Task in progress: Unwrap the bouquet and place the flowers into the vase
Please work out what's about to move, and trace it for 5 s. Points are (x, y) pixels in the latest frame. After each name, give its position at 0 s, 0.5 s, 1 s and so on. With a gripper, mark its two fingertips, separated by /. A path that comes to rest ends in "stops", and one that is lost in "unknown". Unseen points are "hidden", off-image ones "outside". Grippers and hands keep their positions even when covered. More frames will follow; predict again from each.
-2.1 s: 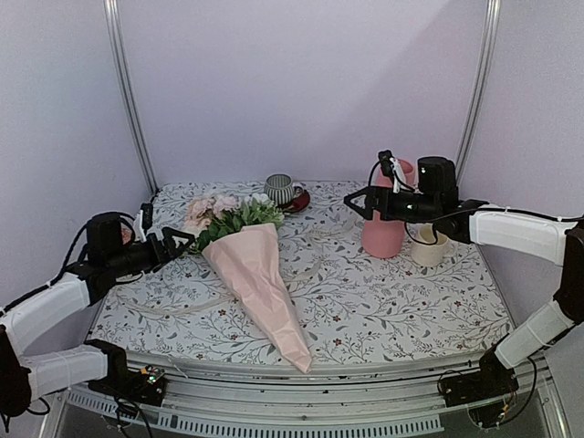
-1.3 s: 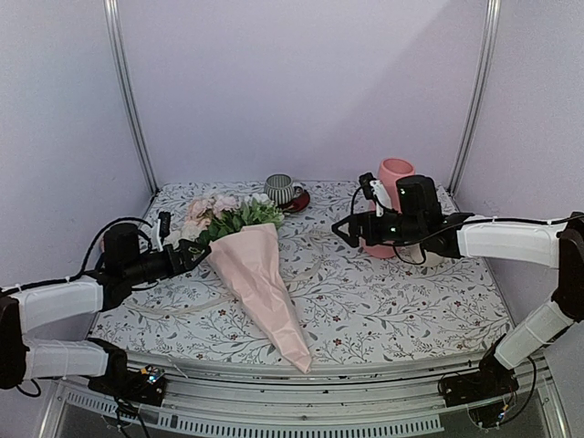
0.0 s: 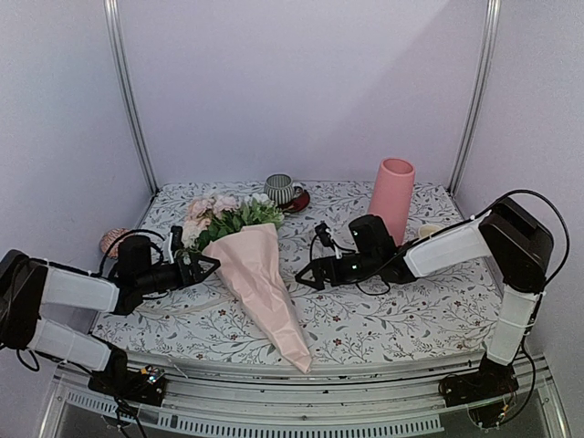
pink wrapping paper: (259, 285) (259, 285) (259, 285) (261, 285) (266, 282) (270, 283) (275, 284) (279, 285) stops
bunch of pink and white flowers: (236, 232) (236, 232) (236, 232) (237, 232) (240, 231) (245, 230) (251, 230) (256, 229) stops
robot's left gripper: (204, 270)/(220, 264) (209, 275)/(225, 268) (216, 274)/(229, 267) (220, 272)/(231, 266) (227, 271)/(235, 268) (245, 274)/(252, 272) (246, 269)/(254, 267) (240, 268)/(253, 266) (229, 264)/(246, 262) (218, 257)/(236, 257) (222, 271)/(236, 272)
robot's right gripper: (297, 279)/(317, 274) (290, 281)/(310, 278) (283, 277)/(298, 278) (281, 275)/(292, 277) (279, 273)/(288, 274) (290, 288)/(300, 287) (293, 289)/(305, 288) (296, 287)/(311, 286) (300, 277)/(319, 275) (305, 267)/(325, 264) (307, 257)/(323, 255)

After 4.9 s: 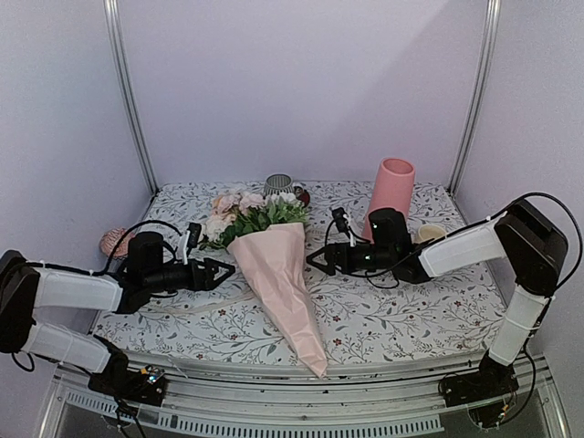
robot's left gripper: (219, 269)/(234, 270) (231, 279)/(244, 278) (238, 279)/(250, 277) (239, 279)/(251, 277) (236, 274)/(249, 273) (237, 278)/(250, 276) stops
robot's right gripper: (308, 259)/(325, 257) (302, 259)/(313, 257) (295, 266)/(308, 266) (292, 254)/(301, 257) (301, 233)/(312, 233) (297, 266)/(309, 271) (286, 264)/(295, 271) (295, 232)/(300, 234) (296, 258)/(312, 264) (280, 260)/(291, 266) (273, 262)/(277, 265)

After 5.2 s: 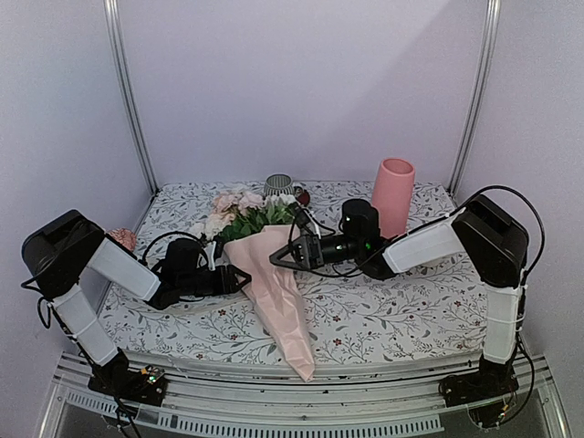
robot's left gripper: (238, 281)/(250, 278) (225, 267)/(242, 266) (228, 269)/(245, 269) (239, 247)/(261, 251) (251, 231)/(275, 237) (239, 246)/(261, 252) (225, 257)/(246, 259) (224, 263)/(244, 264) (226, 264)/(245, 264) (228, 268)/(247, 268) (228, 268)/(247, 269)
robot's right gripper: (272, 260)/(274, 262) (281, 253)/(294, 251) (291, 271)/(307, 268) (293, 273)/(310, 270) (289, 256)/(306, 254) (285, 233)/(296, 227) (278, 238)/(286, 230) (278, 246)/(284, 237) (278, 263)/(282, 251) (280, 259)/(281, 246) (277, 237)/(281, 225)

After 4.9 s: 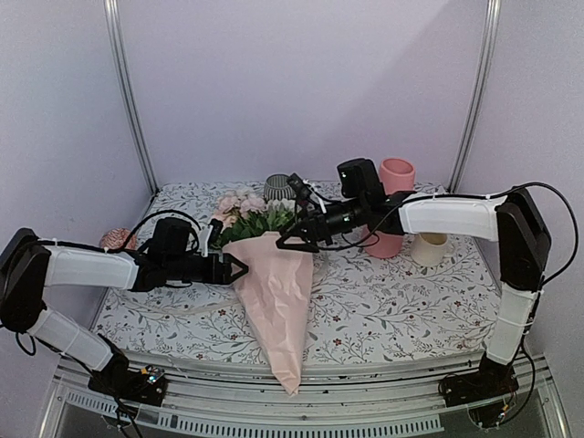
pink wrapping paper: (275, 297) (274, 297) (274, 297) (270, 296) (269, 294) (279, 292) (289, 289) (295, 286) (275, 285) (249, 307) (243, 309)
robot's left gripper: (228, 269)/(247, 269) (227, 272)/(246, 273) (226, 285)/(243, 285) (229, 288)/(245, 287) (233, 288)/(249, 287) (242, 278)/(258, 276) (251, 267)/(265, 265) (235, 254)/(256, 253) (197, 237)/(222, 235) (169, 214)/(198, 210) (188, 280)/(207, 276)
robot's right gripper: (278, 246)/(280, 234) (296, 235)/(312, 225) (309, 277)/(326, 276) (290, 276)/(308, 278) (270, 253)/(279, 251) (302, 238)/(321, 237) (339, 272)/(364, 276) (328, 287)/(348, 293) (269, 304)/(277, 296) (201, 347)/(213, 329) (214, 310)/(240, 286)

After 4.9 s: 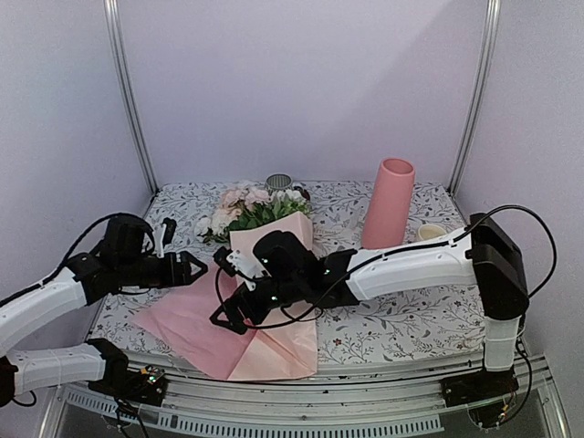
pink wrapping paper: (244, 309) (243, 308) (243, 308) (243, 308) (243, 308) (244, 309) (251, 310) (262, 309) (272, 309) stops
robot's left gripper: (187, 272)/(207, 268) (196, 294)/(210, 288) (198, 294)/(210, 289) (198, 282)/(204, 279) (217, 279)/(223, 278) (247, 281)/(253, 280) (278, 274)/(284, 275) (323, 290)/(331, 292) (343, 307)/(354, 311) (283, 264)/(299, 271) (237, 288)/(237, 288)
robot's right gripper: (213, 319)/(236, 295) (230, 291)/(263, 272) (243, 289)/(277, 275) (255, 277)/(294, 264) (255, 274)/(294, 260) (269, 276)/(308, 263) (300, 254)/(342, 242) (353, 220)/(397, 216) (368, 233)/(408, 230) (344, 241)/(380, 237) (315, 267)/(316, 267)

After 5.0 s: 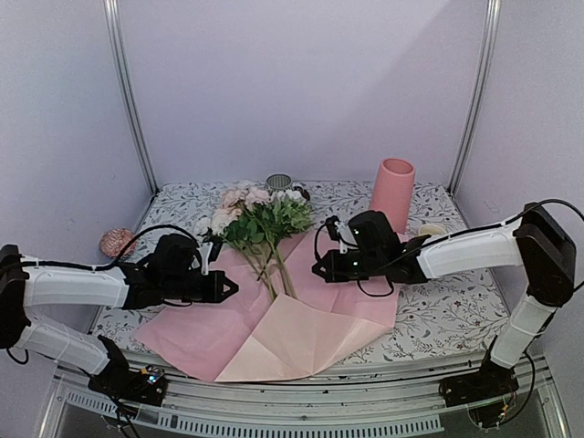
robot's left gripper: (237, 288)/(237, 288) (229, 294)/(229, 294) (224, 301)/(224, 301) (220, 301)/(220, 301) (219, 280)/(219, 280) (229, 277)/(229, 277) (230, 271)/(230, 271) (229, 266)/(229, 266) (228, 258)/(228, 258) (227, 255)/(229, 255) (236, 255)/(240, 255)
robot's right gripper: (314, 268)/(315, 268) (335, 282)/(335, 282) (365, 291)/(365, 291) (402, 296)/(402, 296) (395, 271)/(398, 272) (335, 257)/(335, 257) (313, 258)/(314, 258) (318, 257)/(319, 257) (324, 252)/(324, 252) (348, 260)/(351, 261) (336, 263)/(339, 263)

